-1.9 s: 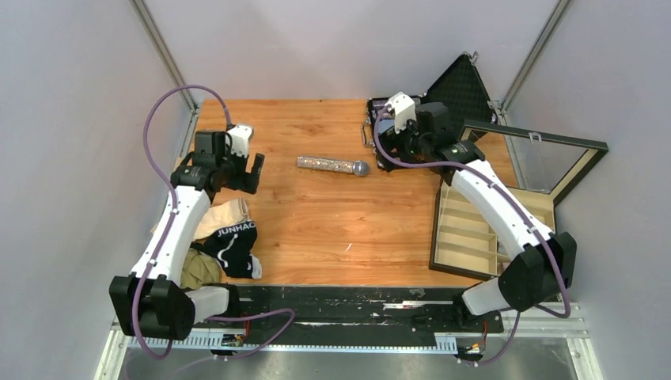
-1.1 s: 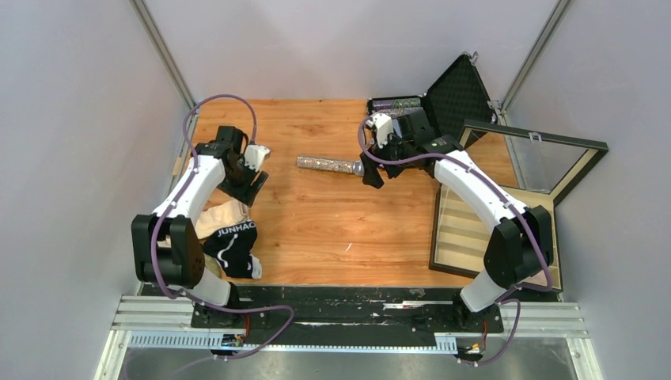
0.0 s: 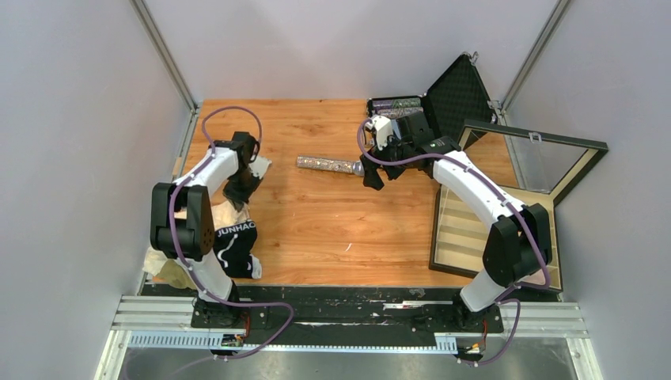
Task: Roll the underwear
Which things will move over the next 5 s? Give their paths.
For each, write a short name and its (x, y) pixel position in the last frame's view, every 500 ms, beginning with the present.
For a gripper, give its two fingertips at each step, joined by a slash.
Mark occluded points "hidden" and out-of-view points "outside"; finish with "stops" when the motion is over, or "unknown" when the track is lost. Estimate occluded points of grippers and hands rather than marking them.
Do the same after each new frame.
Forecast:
cream underwear: (214, 217) (276, 140) (304, 207) (305, 207) (305, 207) (305, 207) (305, 207) (305, 207) (302, 207) (296, 206) (295, 206)
robot's left gripper: (239, 209)/(239, 209) (257, 135)/(257, 135) (288, 180)/(288, 180) (277, 148)/(292, 154) (318, 172)/(332, 177) (325, 172)/(338, 177) (330, 178)/(337, 181) (330, 178)/(330, 178) (287, 164)/(287, 164) (258, 177)/(258, 177) (259, 178)/(259, 178)
robot's right gripper: (364, 184)/(383, 167) (361, 181)/(379, 163) (362, 190)/(373, 167) (358, 197)/(369, 178) (358, 184)/(373, 173) (382, 168)/(401, 164) (383, 171)/(402, 168) (383, 170)/(402, 167) (357, 170)/(367, 168) (321, 183)/(333, 180) (319, 171)/(331, 168)

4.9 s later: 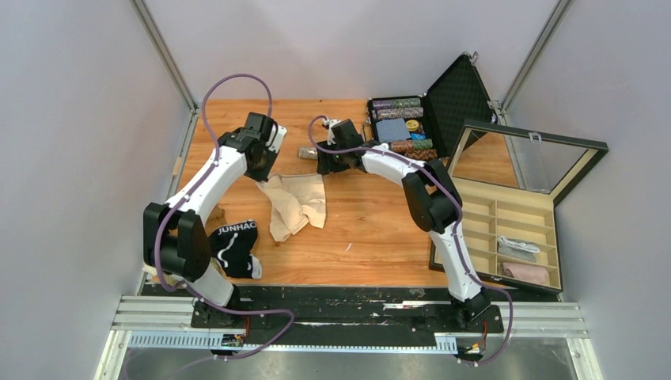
cream underwear: (295, 206) (295, 206) (301, 193) (308, 179) (317, 171) (329, 182) (335, 213) (341, 217) (344, 208) stops
robot's left gripper: (259, 178)/(259, 178) (258, 183)/(258, 183) (257, 183)/(257, 183) (257, 169)/(257, 169) (269, 142)/(269, 142) (277, 151)/(277, 151) (285, 182)/(285, 182) (295, 181)/(295, 181) (296, 174)/(296, 174) stops
robot's right gripper: (319, 172)/(332, 168) (312, 177)/(320, 175) (316, 175)/(319, 174) (340, 152)/(341, 152) (358, 141)/(359, 140) (377, 147)/(378, 146) (379, 185)/(380, 184) (385, 174)/(386, 174) (384, 169)/(385, 169) (385, 167)/(387, 166) (366, 163)/(372, 158)

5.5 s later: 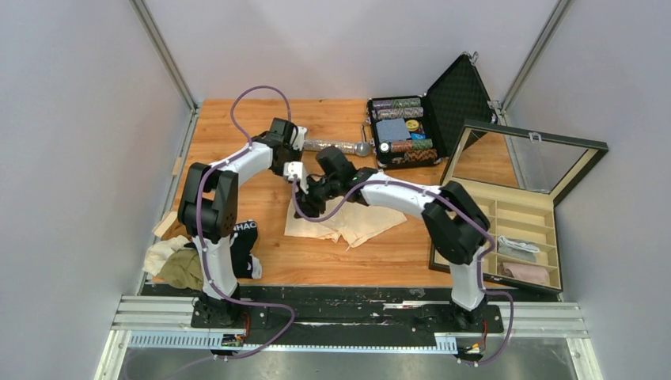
robot's left gripper: (293, 177)/(293, 177) (293, 177)/(293, 177) (293, 177)/(293, 177) (292, 177)/(292, 177) (292, 174)/(292, 174) (285, 169)/(285, 169) (306, 150)/(306, 150) (333, 156)/(333, 156) (349, 158)/(349, 158) (364, 154)/(364, 154) (367, 167)/(367, 167)
robot's right gripper: (296, 215)/(297, 208) (282, 236)/(281, 228) (282, 236)/(281, 229) (285, 237)/(284, 231) (283, 234)/(283, 233) (274, 224)/(274, 223) (306, 211)/(306, 210) (335, 201)/(335, 200) (356, 206)/(356, 206) (368, 208)/(368, 207) (375, 214)/(375, 213)

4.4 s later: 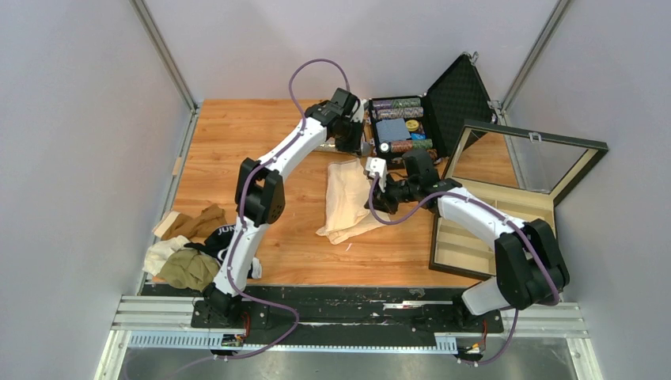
cream underwear: (353, 200) (355, 203) (355, 204) (355, 204) (355, 204) (355, 204) (353, 203) (350, 203) (346, 203) (341, 201) (335, 204)
robot's left gripper: (361, 155)/(361, 155) (366, 165)/(366, 165) (366, 159)/(372, 160) (335, 166)/(340, 167) (342, 171)/(342, 171) (337, 176)/(337, 176) (331, 174)/(331, 174) (319, 167)/(323, 168) (322, 219)/(322, 219) (314, 227)/(314, 227) (297, 192)/(297, 192)
robot's right gripper: (365, 206)/(365, 205) (373, 213)/(374, 212) (381, 217)/(383, 213) (381, 189)/(386, 184) (371, 170)/(374, 168) (372, 172)/(374, 170) (366, 172)/(368, 171) (365, 159)/(367, 156) (359, 176)/(359, 175) (360, 176)/(360, 175) (363, 206)/(363, 205)

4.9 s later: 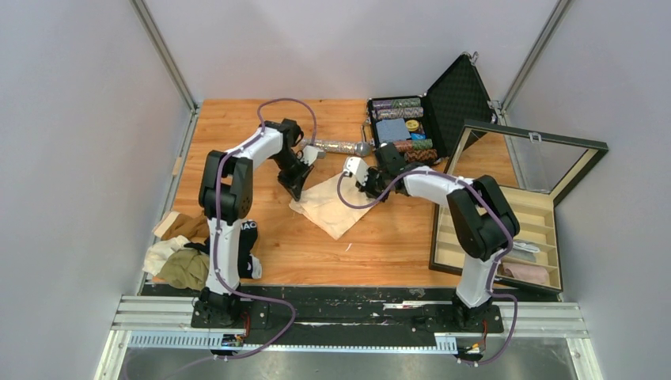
robot's left gripper: (298, 199)/(298, 199) (291, 185)/(296, 189) (310, 222)/(310, 237) (314, 223)/(311, 235) (313, 221)/(311, 234) (315, 223)/(311, 236) (311, 231)/(308, 241) (310, 230)/(308, 237) (310, 228)/(310, 228) (309, 226)/(309, 226) (308, 234)/(308, 234)
robot's right gripper: (368, 197)/(368, 196) (371, 187)/(373, 183) (375, 216)/(373, 207) (369, 220)/(366, 213) (368, 217)/(366, 212) (367, 214)/(367, 213) (370, 222)/(369, 221) (370, 223)/(369, 222) (370, 224)/(370, 223) (372, 223)/(372, 222) (375, 229)/(375, 228)

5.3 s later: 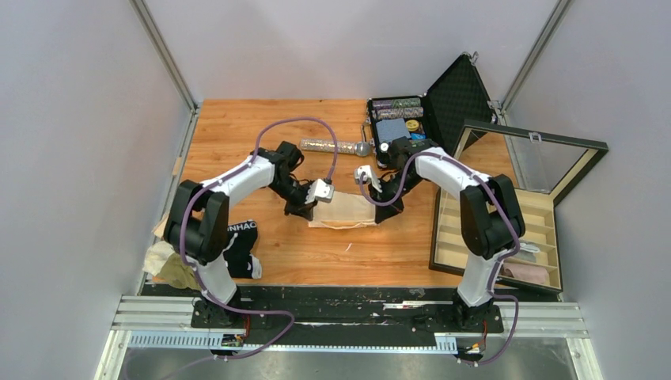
cream underwear: (342, 210) (342, 205) (340, 200) (337, 195) (336, 198) (336, 211) (335, 219) (334, 205) (330, 205) (327, 201) (332, 206)
robot's left gripper: (311, 219)/(311, 219) (318, 196)/(318, 196) (313, 193)/(313, 193) (310, 185)/(310, 185) (311, 184)/(311, 184) (307, 210)/(307, 210) (307, 213)/(307, 213) (314, 192)/(314, 192) (309, 199)/(309, 199) (309, 188)/(309, 188) (304, 203)/(304, 203)
robot's right gripper: (377, 221)/(377, 220) (379, 205)/(379, 204) (374, 192)/(374, 192) (370, 185)/(371, 185) (370, 188)/(370, 188) (369, 214)/(370, 213) (368, 215)/(369, 215) (372, 200)/(372, 200) (363, 189)/(364, 189) (361, 187)/(361, 186) (364, 209)/(364, 209)

